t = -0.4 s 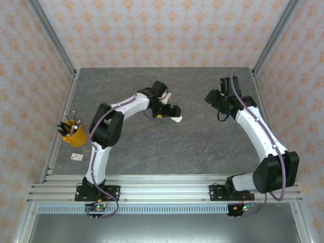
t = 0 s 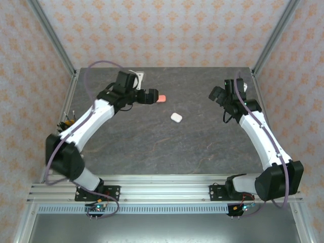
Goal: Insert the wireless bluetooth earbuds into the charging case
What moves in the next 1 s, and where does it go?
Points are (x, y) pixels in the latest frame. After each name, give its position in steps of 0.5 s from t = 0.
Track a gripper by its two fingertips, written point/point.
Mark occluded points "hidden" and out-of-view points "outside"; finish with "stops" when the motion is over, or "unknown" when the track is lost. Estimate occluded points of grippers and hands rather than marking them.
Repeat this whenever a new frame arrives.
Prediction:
robot's left gripper: (139, 93)/(156, 95) (104, 116)/(122, 119) (101, 115)/(118, 115)
robot's right gripper: (216, 94)/(233, 104) (231, 109)/(248, 117) (225, 112)/(242, 118)

